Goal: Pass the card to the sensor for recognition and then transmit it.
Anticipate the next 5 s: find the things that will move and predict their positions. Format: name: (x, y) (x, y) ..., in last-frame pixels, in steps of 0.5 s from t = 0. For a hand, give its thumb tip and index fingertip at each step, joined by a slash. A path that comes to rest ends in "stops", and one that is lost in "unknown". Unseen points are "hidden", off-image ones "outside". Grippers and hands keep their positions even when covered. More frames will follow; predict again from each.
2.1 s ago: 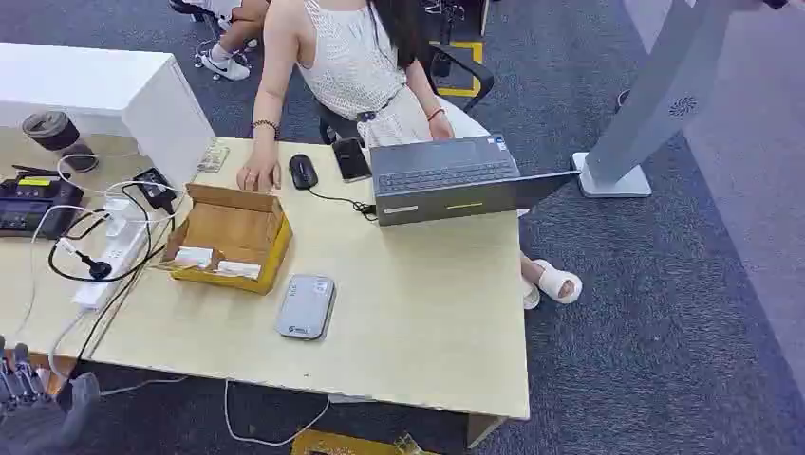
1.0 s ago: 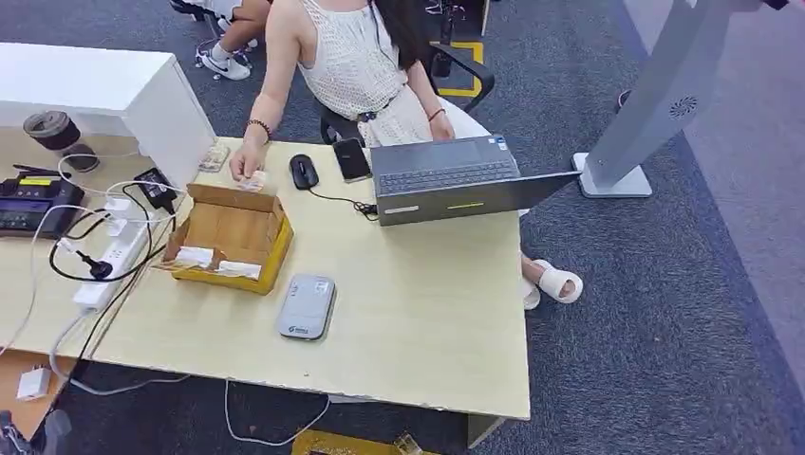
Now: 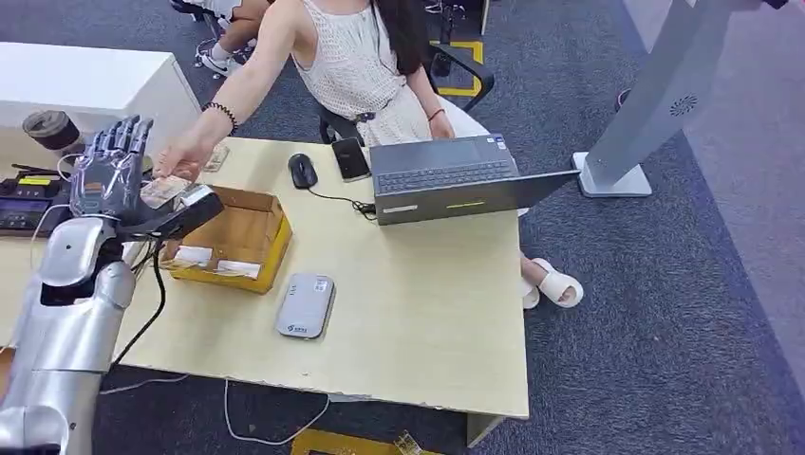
pale pink card: (163, 190) (176, 192) (182, 184) (220, 202) (269, 233) hidden (317, 293) (291, 225) (289, 218) (287, 211) (283, 209)
robot hand: (163, 184)/(150, 119) (175, 204)/(170, 126) (182, 192)/(185, 167) (223, 207)/(227, 190) (288, 253)/(293, 236) (314, 282)/(317, 266) (322, 298)/(323, 283) (288, 231)/(292, 214) (276, 209)/(277, 170) (265, 187)/(263, 126) (265, 192)/(262, 116)
human hand on the left: (167, 175)/(159, 177) (174, 175)/(165, 178) (189, 173)/(181, 176) (235, 181)/(237, 189) (286, 186)/(279, 195) (285, 189)/(277, 195) (286, 190)/(278, 196) (282, 170)/(282, 180) (278, 177)/(275, 186) (274, 185)/(268, 192) (269, 188)/(260, 195)

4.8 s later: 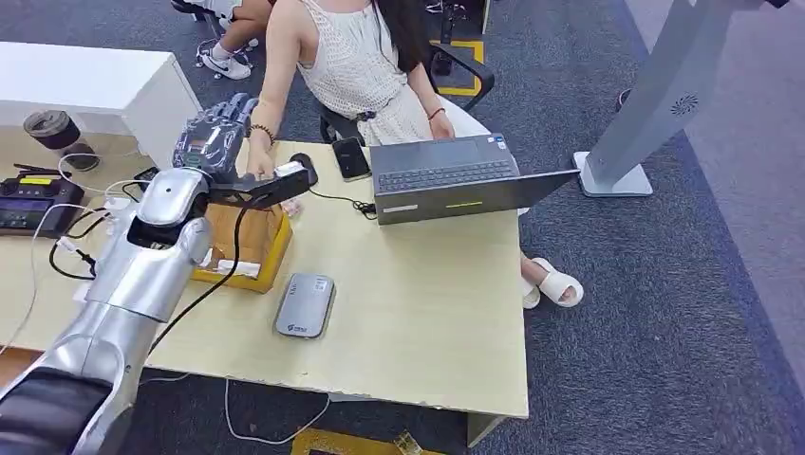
black and gold card: hidden hidden hidden hidden hidden hidden hidden hidden hidden (226, 282) (222, 262)
robot hand: (258, 173)/(254, 99) (277, 220)/(274, 141) (258, 342)/(253, 268) (237, 334)/(228, 260) (231, 312)/(221, 242) (231, 298)/(220, 229) (229, 296)/(218, 232) (224, 294)/(215, 248) (221, 290)/(218, 263) (221, 287)/(224, 270) (216, 267)/(217, 251)

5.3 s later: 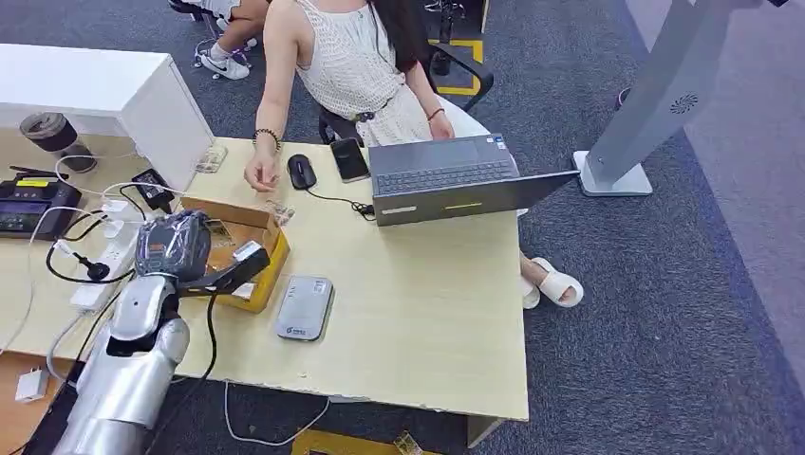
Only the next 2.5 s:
black and gold card: (215, 233) (200, 150) (225, 167) (249, 184) (270, 197) (271, 197)
robot hand: (208, 239)/(208, 221) (192, 153)/(191, 131) (188, 196)/(180, 154) (184, 240)/(168, 177) (180, 289)/(153, 211) (177, 362)/(125, 290)
human hand on the left: (269, 182)/(273, 190) (209, 126)/(209, 147) (222, 148)/(218, 163) (236, 170)/(228, 178) (247, 189)/(235, 194) (248, 196)/(232, 206)

